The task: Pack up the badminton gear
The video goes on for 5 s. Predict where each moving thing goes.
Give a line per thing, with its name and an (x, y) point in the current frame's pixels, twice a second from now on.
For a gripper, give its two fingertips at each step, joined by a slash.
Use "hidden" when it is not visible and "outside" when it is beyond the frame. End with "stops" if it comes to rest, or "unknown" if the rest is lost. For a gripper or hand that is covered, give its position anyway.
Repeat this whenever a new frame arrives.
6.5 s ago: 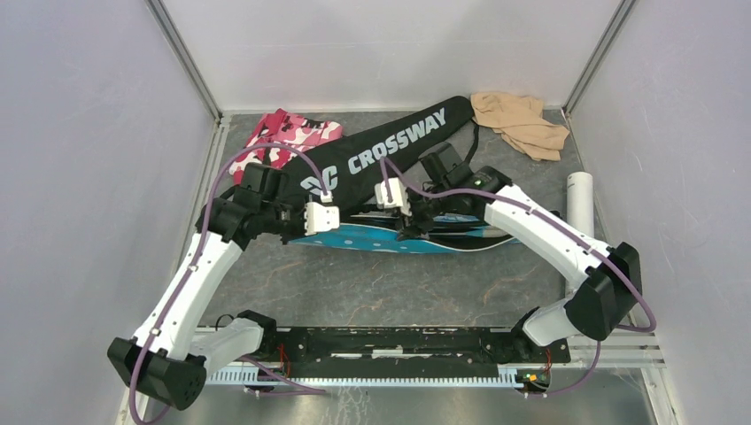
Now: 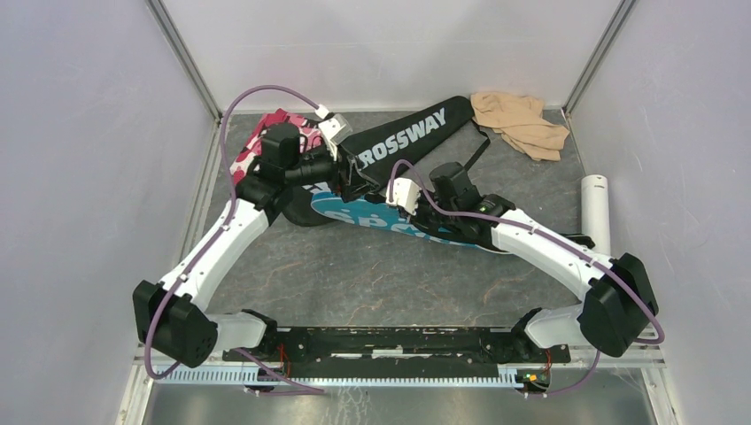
blue racket bag: (411, 222) (413, 222) (416, 223) (417, 223) (419, 224) (420, 223) (425, 225) (429, 229) (424, 229) stops
robot's left gripper: (366, 166)/(380, 185) (380, 182)/(394, 195) (376, 195)/(382, 205) (370, 194)/(373, 204) (362, 193)/(365, 203) (357, 195)/(359, 204) (356, 198)/(356, 206) (352, 212)/(351, 218) (349, 210)/(348, 215) (342, 200)/(338, 228) (354, 213)/(354, 213)

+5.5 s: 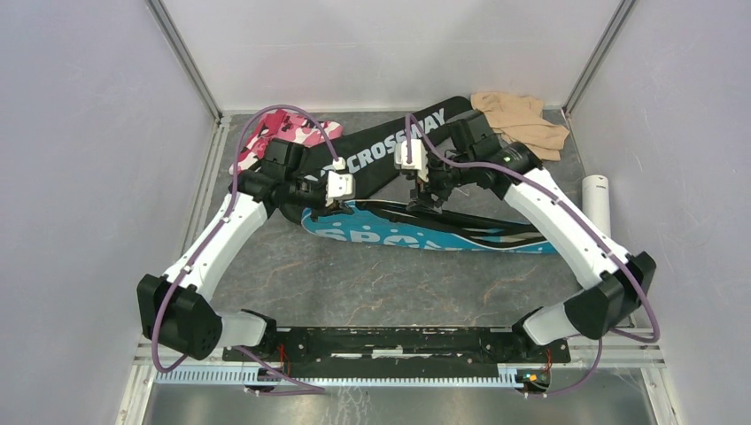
blue racket bag: (418, 229) (415, 226) (414, 225) (414, 222) (413, 218) (420, 215) (425, 213) (423, 214) (416, 209) (409, 204) (407, 203)
robot's left gripper: (354, 210)/(354, 210) (355, 209)/(355, 209) (355, 210)/(355, 210) (357, 210)/(357, 210) (357, 206)/(357, 206) (355, 206)/(355, 206) (356, 199)/(356, 199) (352, 204)/(352, 204) (346, 199)/(346, 199) stops
robot's right gripper: (406, 207)/(406, 179) (399, 230)/(399, 206) (390, 187)/(390, 187) (383, 190)/(383, 190) (366, 198)/(366, 198) (378, 179)/(378, 179) (411, 178)/(411, 178) (418, 160)/(418, 160) (442, 139)/(443, 138) (490, 111)/(492, 108) (461, 157)/(469, 144)

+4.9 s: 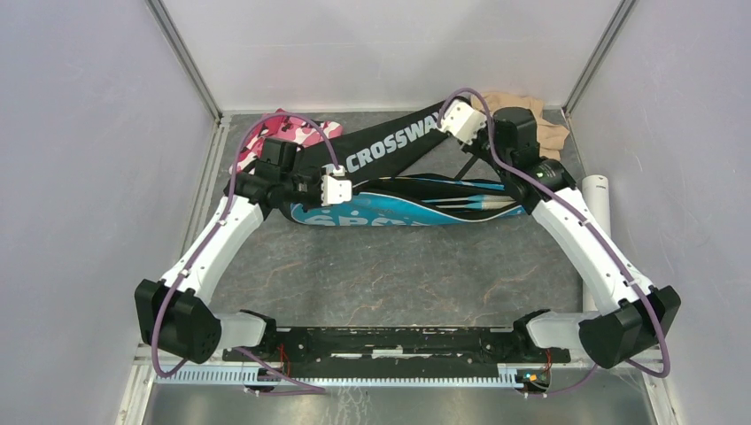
blue racket bag: (406, 202) (410, 206) (413, 210) (412, 209) (412, 209) (420, 213) stops
robot's left gripper: (340, 196)/(340, 196) (344, 202)/(344, 202) (346, 201)/(346, 201) (349, 198)/(349, 198) (352, 200)/(352, 200) (354, 203)/(354, 203) (355, 204)/(355, 204) (355, 204)/(355, 204) (356, 205)/(356, 205) (357, 203)/(357, 203) (365, 188)/(367, 211)
robot's right gripper: (484, 136)/(490, 128) (420, 196)/(423, 174) (420, 198)/(420, 192) (425, 200)/(425, 193) (412, 189)/(413, 170) (398, 214)/(396, 190) (400, 209)/(399, 185) (401, 207)/(399, 182) (404, 202)/(401, 176) (402, 204)/(400, 194) (401, 203)/(401, 203)

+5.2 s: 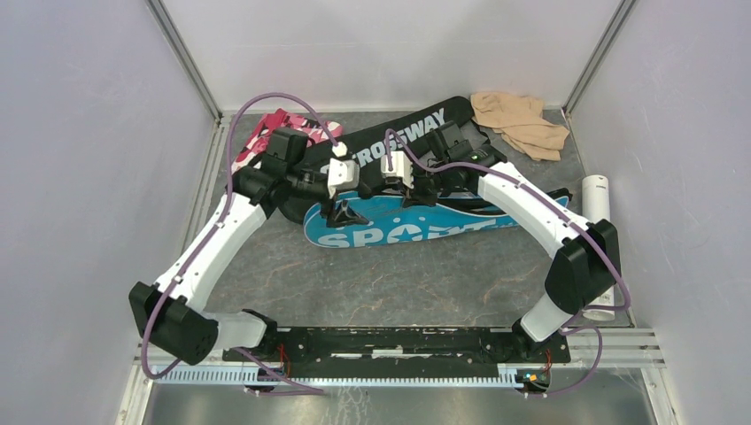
robot's left gripper: (371, 193)/(370, 221) (385, 212)/(378, 240) (379, 198)/(375, 223) (377, 191)/(373, 216) (372, 183)/(371, 207) (369, 189)/(368, 209) (368, 196)/(366, 214) (368, 198)/(365, 220) (364, 203)/(363, 221) (362, 213)/(362, 218) (363, 216)/(364, 221)
robot's right gripper: (401, 203)/(401, 203) (401, 203)/(401, 203) (401, 204)/(401, 204) (401, 202)/(401, 202) (401, 205)/(401, 205) (403, 209)/(403, 209) (403, 213)/(403, 213) (403, 216)/(403, 216) (403, 219)/(403, 219) (395, 227)/(394, 215) (375, 227)/(373, 213)

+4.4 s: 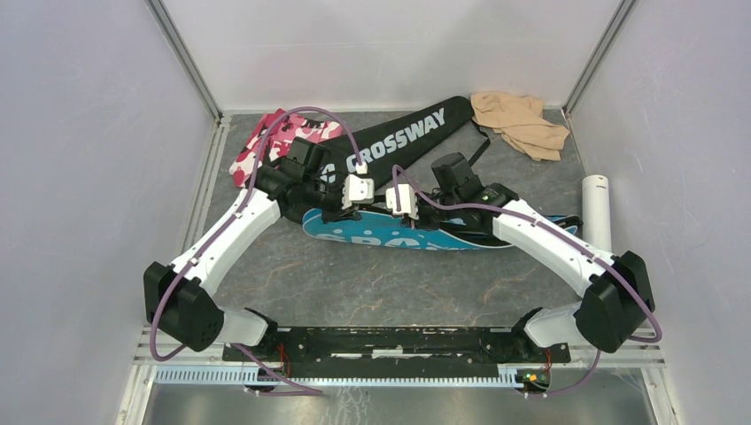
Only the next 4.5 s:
robot's right gripper: (400, 225)/(400, 217) (378, 228)/(376, 213) (365, 225)/(363, 208) (360, 218)/(360, 212) (364, 210)/(364, 208) (377, 206)/(377, 205) (380, 206)/(380, 204) (394, 203)/(394, 200) (396, 210)/(396, 197) (374, 212)/(373, 199)

